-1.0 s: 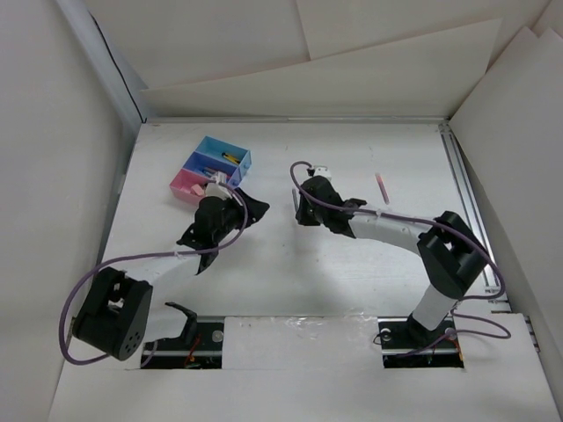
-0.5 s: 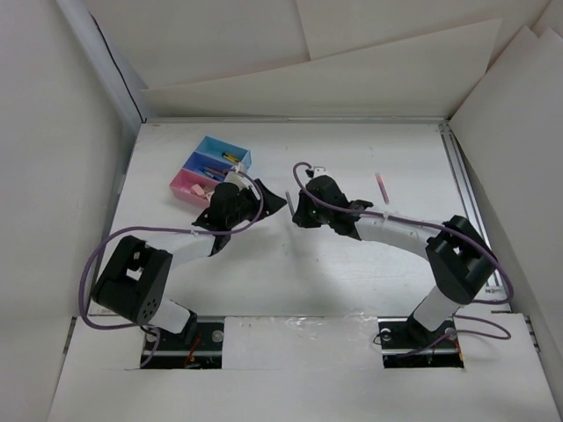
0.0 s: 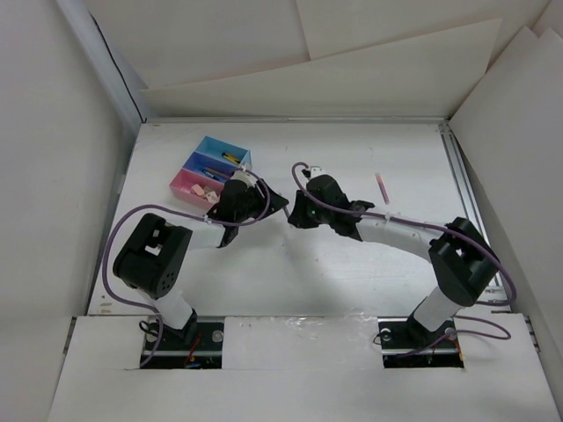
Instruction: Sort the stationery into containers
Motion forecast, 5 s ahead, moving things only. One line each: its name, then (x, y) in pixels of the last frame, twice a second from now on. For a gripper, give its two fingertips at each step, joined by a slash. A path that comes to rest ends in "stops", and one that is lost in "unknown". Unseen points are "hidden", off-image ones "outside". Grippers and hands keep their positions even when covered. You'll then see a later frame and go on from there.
grey-purple pen: (284, 207) (282, 205) (236, 175) (219, 171) (215, 171) (214, 174) hidden (214, 174) stops
pink pen with orange tip: (382, 188) (382, 188) (382, 188) (382, 188) (382, 188) hidden (382, 188) (382, 188) hidden hidden (357, 184)
left gripper: (289, 200)/(285, 207) (288, 197)/(284, 203) (233, 162)/(230, 169) (210, 160)/(207, 167) (208, 162)/(204, 169) (207, 161)/(203, 171) (245, 167)/(244, 180) (290, 195)/(283, 209) (303, 205)/(292, 220) stops
right gripper: (289, 216)/(289, 222) (284, 219)/(292, 227) (297, 207)/(309, 220) (299, 208)/(312, 222) (300, 208)/(314, 222) (307, 206)/(320, 218) (354, 193)/(367, 207) (379, 189)/(390, 199) (377, 190)/(389, 198) (375, 192)/(384, 199) (358, 187)/(356, 193)

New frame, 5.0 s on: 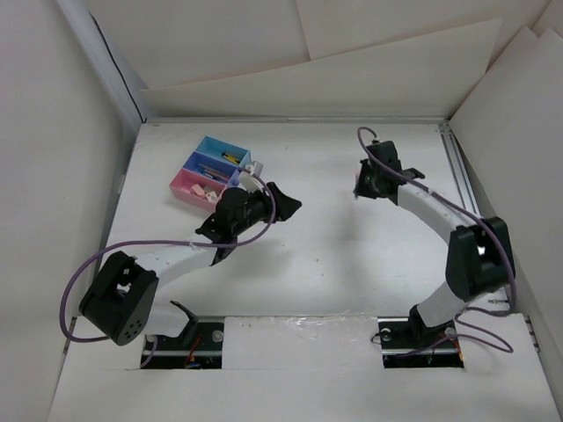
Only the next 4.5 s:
pink pen with orange tip: (357, 184) (311, 193) (308, 201) (305, 207) (291, 194) (234, 160) (215, 164) (214, 171) (215, 172) hidden
left gripper: (302, 203)/(289, 218) (305, 202)/(293, 215) (309, 200)/(299, 211) (311, 198)/(305, 207) (297, 187)/(291, 194) (235, 150)/(231, 160) (211, 156)/(207, 164) (208, 159)/(204, 169) (191, 148)/(207, 164) (188, 161)/(204, 178)
right gripper: (357, 186)/(355, 193) (314, 200)/(311, 205) (310, 206)/(307, 211) (307, 210)/(304, 215) (304, 212)/(317, 220) (306, 211)/(326, 222) (308, 211)/(330, 224) (307, 212)/(331, 224) (304, 211)/(328, 224) (306, 206)/(328, 221)

